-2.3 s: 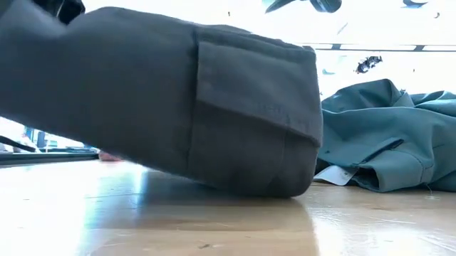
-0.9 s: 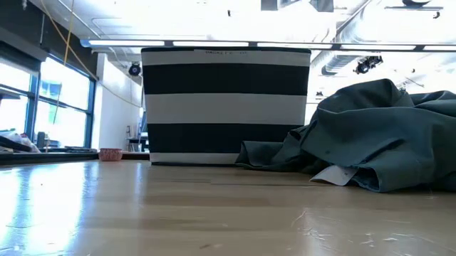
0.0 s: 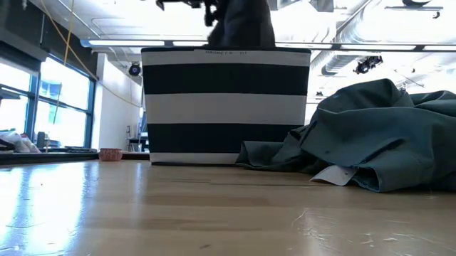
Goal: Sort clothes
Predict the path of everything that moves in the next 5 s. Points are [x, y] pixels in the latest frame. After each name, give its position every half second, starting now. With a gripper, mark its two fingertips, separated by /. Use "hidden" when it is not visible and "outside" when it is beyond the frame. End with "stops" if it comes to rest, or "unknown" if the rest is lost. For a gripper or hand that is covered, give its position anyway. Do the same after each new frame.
folded dark gray garment: [242, 50] [272, 63] hidden hidden hidden hidden hidden hidden hidden hidden hidden
green trousers: [378, 139] [378, 139] [378, 139] [378, 139] [378, 139] [378, 139] [378, 139] [378, 140] [377, 137] [362, 132] [296, 140]
left gripper: [242, 1]/[241, 7] [259, 9]/[257, 19] [208, 57]/[194, 64] [192, 71]/[181, 73] [194, 54]/[180, 57] [167, 11]/[173, 1] outside outside outside outside outside
right gripper: outside outside outside outside outside outside [388, 37]/[397, 37] [375, 109]/[399, 115] [373, 127]/[396, 133] [382, 87]/[390, 87] outside

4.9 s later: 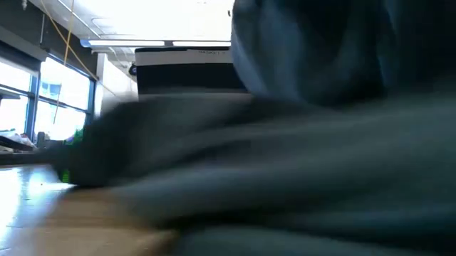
green trousers: [303, 139] [271, 146] [265, 144] [262, 144] [259, 144] [256, 144] [254, 146] [250, 146] stops

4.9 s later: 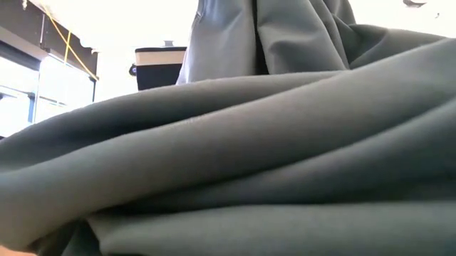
green trousers: [249, 146] [249, 146] [245, 145] [237, 141] [230, 139] [228, 131] [202, 128] [210, 132] [228, 138] [217, 136] [214, 134]

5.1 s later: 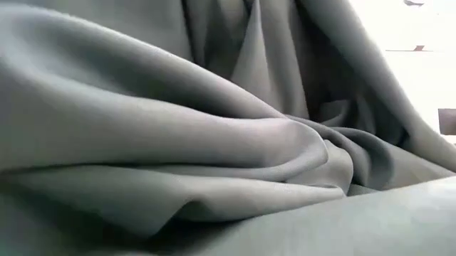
green trousers: [214, 134] [212, 139] [214, 146] [214, 146] [214, 148] [218, 146] [228, 129] [234, 132] stops
left gripper: outside outside outside outside outside outside outside outside [13, 26]/[19, 3] [51, 50]/[57, 30] [44, 57]/[51, 43]
right gripper: outside outside [246, 46]/[264, 55] [224, 43]/[260, 60] [227, 57]/[254, 69] [246, 52]/[258, 55] outside outside outside outside outside

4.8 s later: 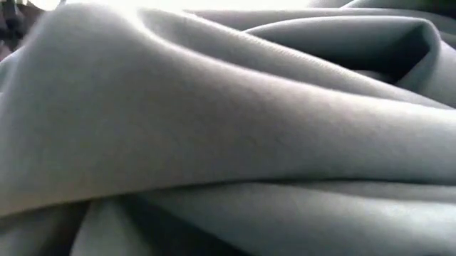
green trousers: [234, 132] [232, 133] [231, 134] [229, 135] [228, 135] [228, 135] [228, 135] [228, 129] [217, 135] [239, 100] [231, 88]
left gripper: [50, 57]/[58, 39] [36, 57]/[40, 50] outside outside outside outside outside outside outside outside outside
right gripper: outside outside outside outside [297, 62]/[324, 60] [300, 75]/[329, 72] [297, 78]/[314, 78] outside outside outside outside

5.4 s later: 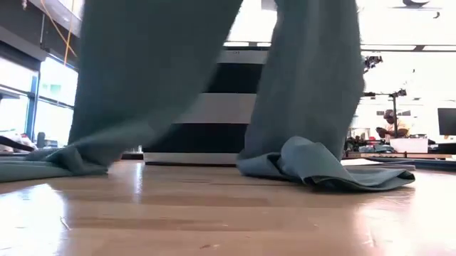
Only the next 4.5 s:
green trousers: [224, 78] [242, 89] [251, 124] [269, 149] [263, 154] [267, 164] [267, 167] [268, 165] [269, 162] [270, 162]
left gripper: outside outside outside [218, 32]/[211, 39] [232, 20]/[226, 26] [206, 34]/[202, 50] [172, 56]/[168, 88] [176, 71]/[169, 104] [195, 69]/[184, 102] [213, 81]/[201, 108]

